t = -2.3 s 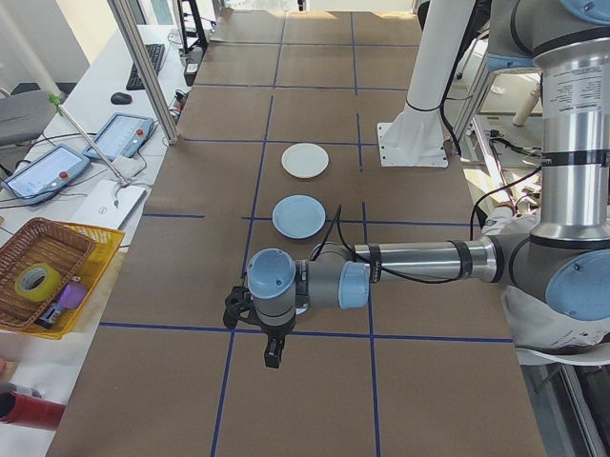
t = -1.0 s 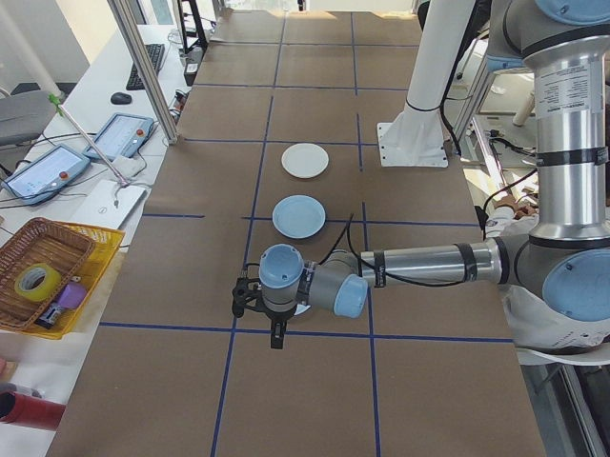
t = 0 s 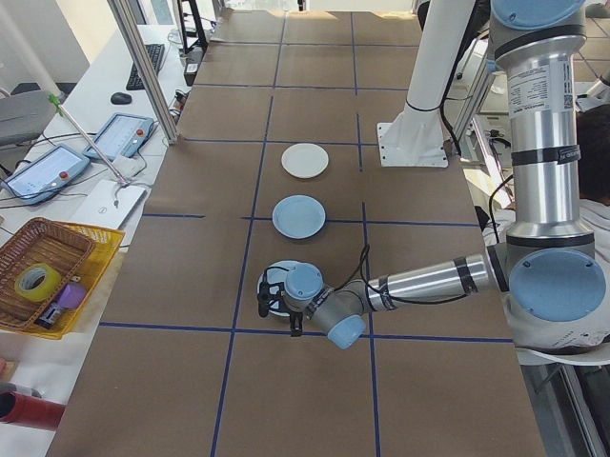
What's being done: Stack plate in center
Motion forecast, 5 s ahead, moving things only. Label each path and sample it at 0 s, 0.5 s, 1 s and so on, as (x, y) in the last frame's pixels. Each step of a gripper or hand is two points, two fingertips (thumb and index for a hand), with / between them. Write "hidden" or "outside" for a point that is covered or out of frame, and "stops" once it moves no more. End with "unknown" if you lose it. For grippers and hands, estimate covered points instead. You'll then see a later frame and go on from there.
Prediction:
light blue plate: (289, 288) (289, 288) (290, 287) (293, 276) (294, 248) (294, 220) (296, 215) stops
robot gripper: (296, 335)/(296, 326) (296, 332)/(296, 325) (296, 330)/(296, 324) (297, 320)/(297, 315) (299, 290)/(299, 285) (301, 260)/(301, 255) (302, 243)/(302, 237) (302, 228)/(302, 222) (304, 215)/(304, 208) (307, 204)/(307, 197) (311, 192)/(311, 186)
person's hand: outside outside outside outside outside outside outside outside (534, 196)/(527, 191) (546, 194)/(540, 189) (557, 193)/(552, 187)

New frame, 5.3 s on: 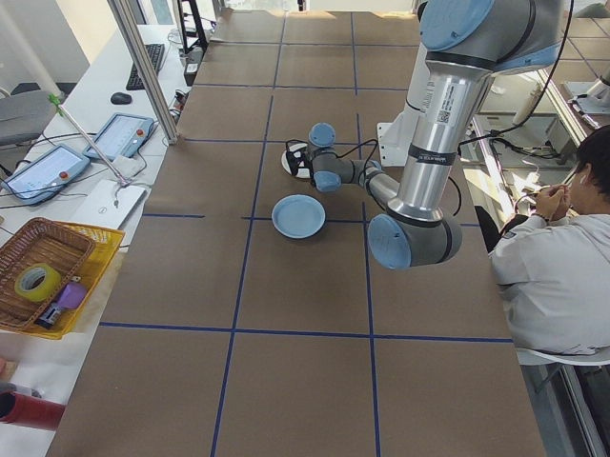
white plate: (305, 160) (306, 158) (306, 161) (302, 173) (302, 190) (304, 206) (303, 211) (300, 214) stops
robot gripper: (314, 186)/(314, 180) (314, 183)/(314, 179) (312, 188)/(312, 184) (306, 204)/(306, 200) (303, 223)/(303, 219) (305, 238)/(305, 234) (303, 243)/(303, 238) (299, 248)/(298, 241) (280, 275)/(280, 268) (264, 315)/(265, 307) (270, 348)/(271, 340)

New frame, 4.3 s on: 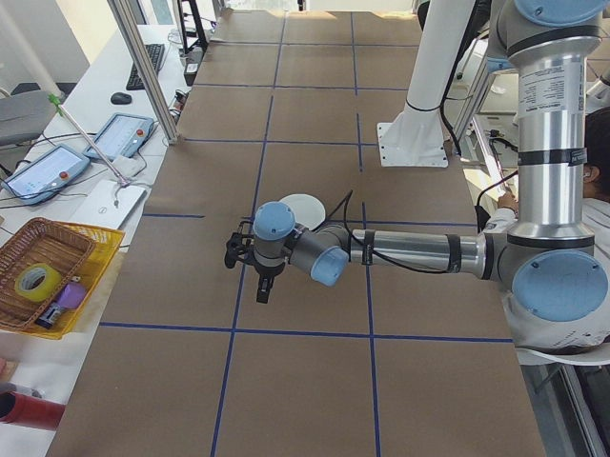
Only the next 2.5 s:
robot gripper: (262, 303)/(263, 295) (268, 343)/(269, 335) (273, 352)/(274, 344) (276, 356)/(277, 349) stops

